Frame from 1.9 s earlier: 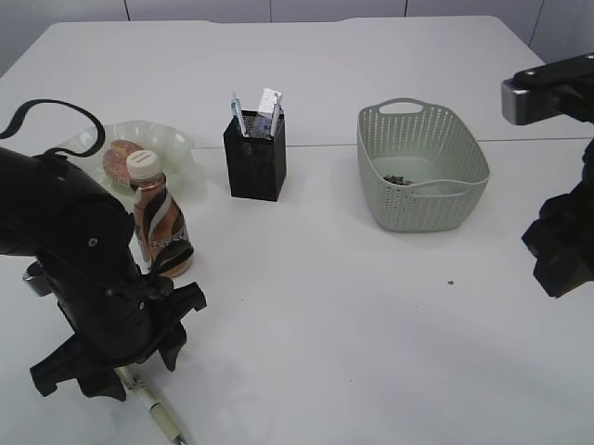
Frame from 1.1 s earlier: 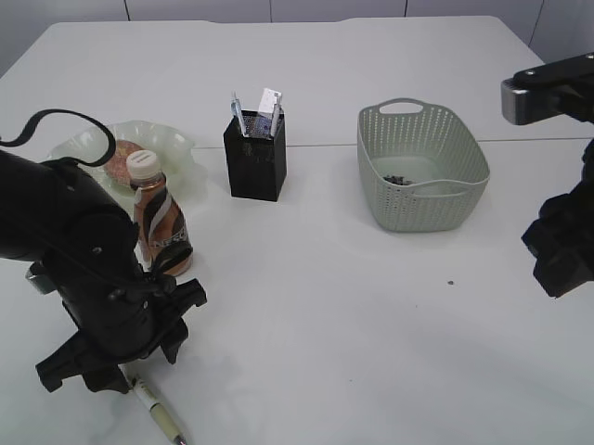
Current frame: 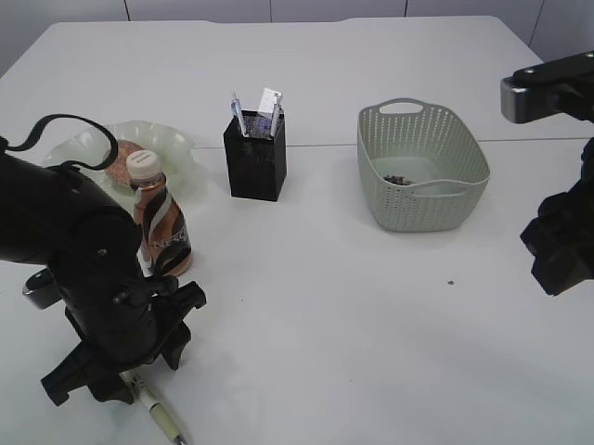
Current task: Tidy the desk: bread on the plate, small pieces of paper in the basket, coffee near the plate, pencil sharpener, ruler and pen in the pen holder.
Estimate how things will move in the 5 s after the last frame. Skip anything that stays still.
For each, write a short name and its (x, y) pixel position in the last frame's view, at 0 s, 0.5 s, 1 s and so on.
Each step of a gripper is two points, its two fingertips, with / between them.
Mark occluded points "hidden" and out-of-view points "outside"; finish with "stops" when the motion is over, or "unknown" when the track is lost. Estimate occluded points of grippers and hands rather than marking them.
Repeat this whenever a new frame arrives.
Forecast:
pale green pen: (143, 393) (143, 393) (143, 393) (144, 393) (145, 391) (147, 390) (136, 389) (132, 380) (157, 347) (161, 303) (184, 231)
robot's left gripper: (133, 395)/(170, 366) (134, 391)/(170, 364) (134, 391)/(170, 364) (133, 397)/(169, 368) (134, 396)/(170, 368) (143, 390)/(159, 377) (125, 373)/(133, 368) (124, 386)/(133, 382) (163, 332)/(169, 329) (167, 289)/(174, 287) (186, 229)/(193, 228)

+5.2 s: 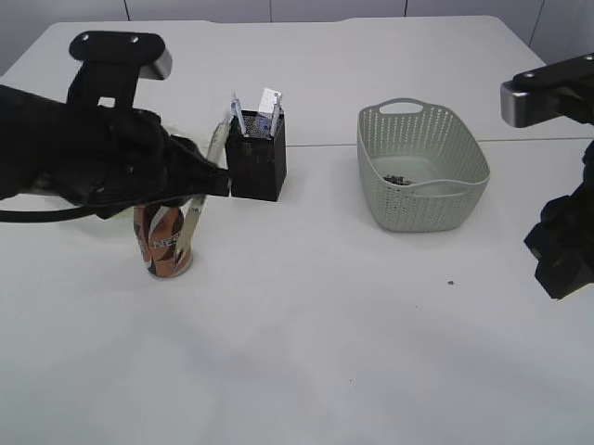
pale green pen: (202, 186) (203, 112) (236, 71) (258, 75) (271, 76) (258, 75) (261, 92) (265, 111) (270, 131) (272, 142) (272, 142)
robot's left gripper: (206, 182)/(212, 183) (205, 106)/(211, 106) (239, 67)/(244, 67) (273, 58)/(278, 58) (266, 72)/(270, 72) (261, 67)/(265, 67) (261, 79)/(271, 79) (256, 78)/(277, 79) (246, 56)/(264, 57) (211, 39)/(230, 39) (161, 73)/(183, 72)

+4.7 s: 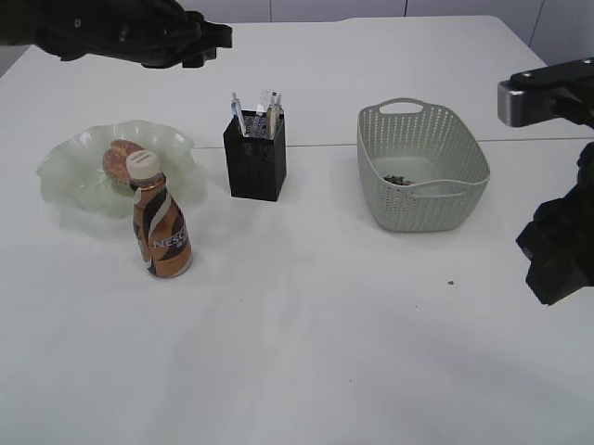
robot's left gripper: (196, 50)/(216, 49) (138, 81)/(161, 81) (84, 129)/(129, 135) (48, 151)/(92, 154) outside/(32, 175) outside outside stops
robot's right gripper: (545, 290)/(586, 273) (545, 290)/(586, 273) (526, 272)/(565, 254) (568, 237)/outside outside outside outside outside stops

